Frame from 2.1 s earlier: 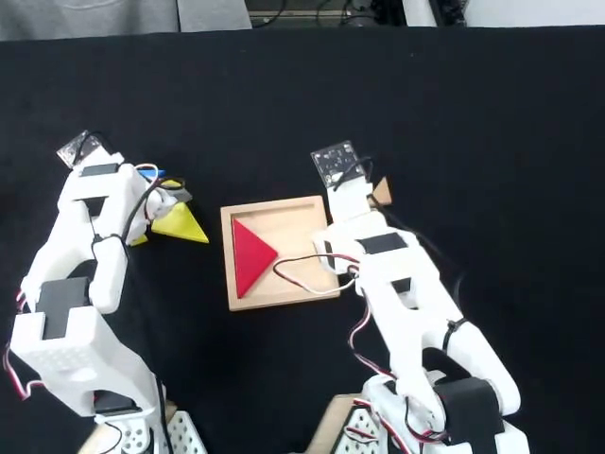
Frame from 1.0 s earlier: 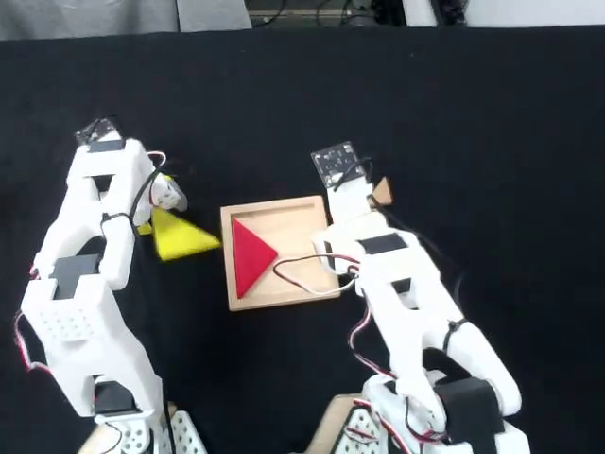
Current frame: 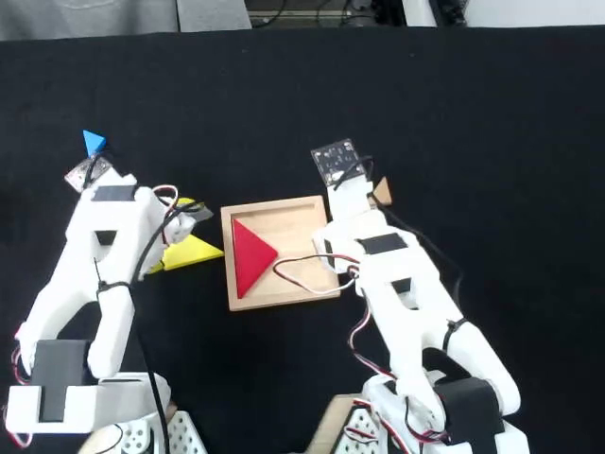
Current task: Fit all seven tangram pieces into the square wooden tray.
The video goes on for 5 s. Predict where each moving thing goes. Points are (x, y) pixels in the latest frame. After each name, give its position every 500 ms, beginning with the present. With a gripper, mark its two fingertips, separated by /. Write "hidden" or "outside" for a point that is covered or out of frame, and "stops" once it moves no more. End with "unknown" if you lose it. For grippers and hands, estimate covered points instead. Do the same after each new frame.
left gripper: (162, 267)/(211, 214) (163, 268)/(209, 212) (161, 272)/(204, 217) (158, 279)/(199, 225) (163, 264)/(189, 230) (152, 261)/(193, 225) (92, 276)/(127, 261) (81, 316)/(97, 298) (90, 336)/(101, 316) (87, 340)/(98, 321) (85, 342)/(96, 324)
right gripper: (352, 269)/(365, 265) (352, 269)/(365, 265) (352, 269)/(365, 265) (352, 269)/(365, 265) (352, 269)/(365, 265) (352, 269)/(365, 265) (357, 267)/(371, 263) (358, 270)/(371, 266) (319, 267)/(332, 261) (252, 259)/(266, 248) (198, 260)/(215, 241)

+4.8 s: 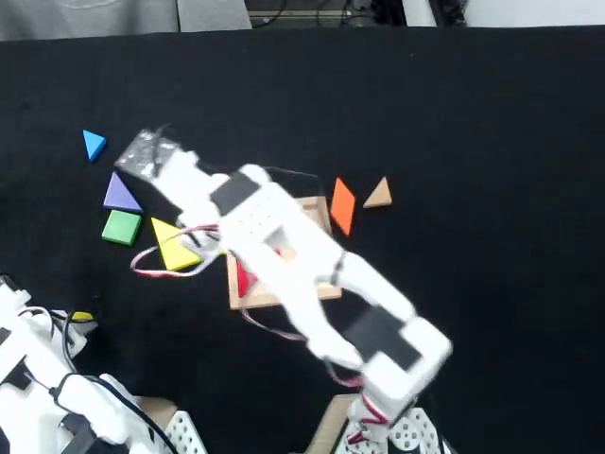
yellow triangle: (183, 247) (183, 247) (183, 247) (183, 247) (185, 242) hidden hidden hidden hidden (291, 272) (287, 272)
right gripper: (213, 253)/(226, 240) (176, 270)/(199, 242) (170, 284)/(194, 244) (168, 287)/(191, 243) (170, 277)/(192, 237) (216, 231)/(239, 205) (263, 217)/(289, 200) (295, 264)/(323, 247) (290, 269)/(319, 258) (285, 274)/(315, 270) (278, 270)/(308, 277)

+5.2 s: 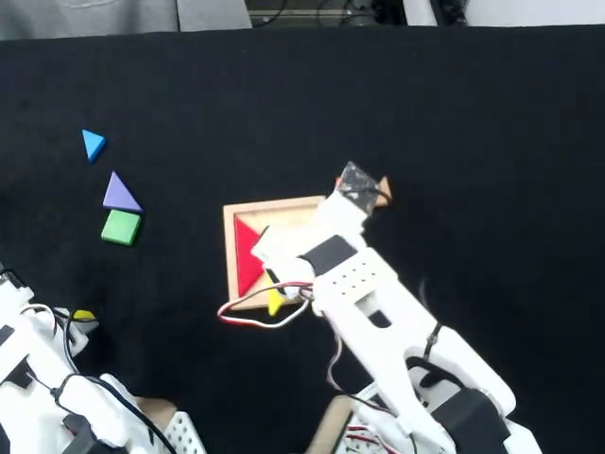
yellow triangle: (285, 271) (283, 267) (290, 278) (292, 283) (292, 283) (292, 283) (292, 283) (292, 283) (292, 283) (288, 287) (284, 290)
right gripper: (275, 266)/(305, 279) (268, 258)/(298, 279) (271, 263)/(303, 285) (309, 250)/(338, 264) (332, 262)/(353, 260) (313, 242)/(328, 236) (308, 251)/(322, 245) (308, 251)/(322, 246) (309, 254)/(322, 249) (316, 272)/(328, 265) (322, 290)/(335, 282)

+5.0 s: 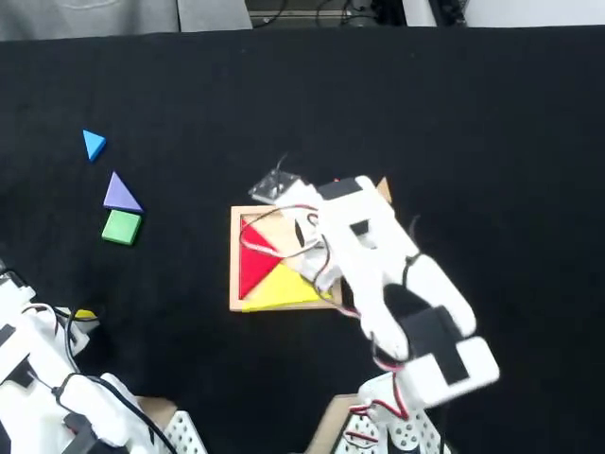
right gripper: (322, 290)/(335, 282) (298, 297)/(310, 286) (285, 305)/(297, 293) (302, 278)/(316, 269) (313, 281)/(326, 273) (300, 280)/(313, 270) (289, 265)/(302, 256) (291, 260)/(304, 252) (335, 229)/(351, 225) (336, 206)/(359, 206) (333, 201)/(360, 203)

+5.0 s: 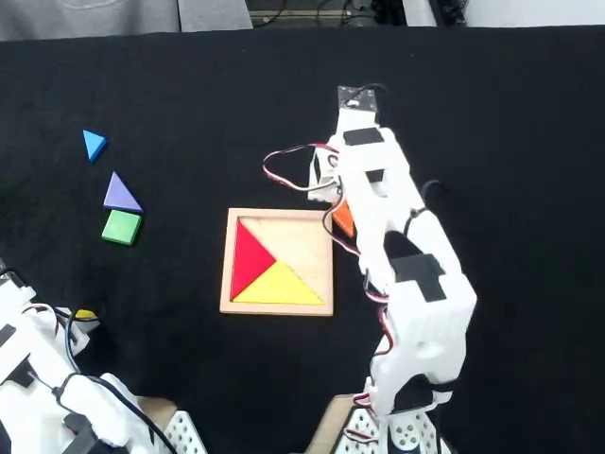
yellow triangle: (277, 288) (277, 288) (277, 288) (277, 288) (277, 288) (277, 288) (277, 288) (285, 289) (290, 289) stops
square wooden tray: (278, 262) (278, 262) (278, 262) (278, 262) (278, 262) (278, 262) (278, 262) (285, 264) (290, 265) stops
red triangle: (249, 259) (249, 259) (249, 259) (249, 259) (249, 259) (249, 259) (249, 259) (256, 261) (262, 261) stops
orange parallelogram: (343, 209) (356, 210) (357, 210) (356, 213) (351, 226) (324, 268) (312, 270) (316, 272) (320, 273) stops
right gripper: (333, 201)/(360, 203) (337, 206)/(369, 209) (339, 209)/(369, 210) (344, 209)/(371, 210) (339, 222)/(366, 222) (311, 270)/(337, 266) (300, 273)/(325, 270) (302, 276)/(327, 271) (303, 275)/(330, 270) (306, 271)/(331, 266) (312, 270)/(333, 265)

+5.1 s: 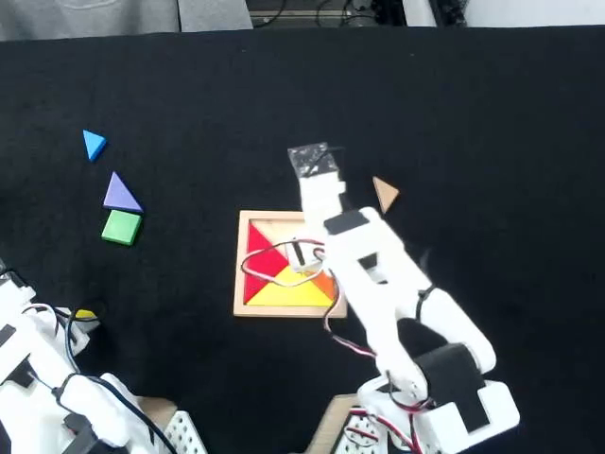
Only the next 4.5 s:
right gripper: (314, 270)/(333, 265) (332, 258)/(349, 256) (313, 265)/(329, 260) (324, 264)/(339, 259) (322, 266)/(337, 261) (314, 262)/(329, 257) (314, 266)/(329, 261) (317, 269)/(332, 263) (324, 273)/(338, 265) (328, 274)/(342, 267)

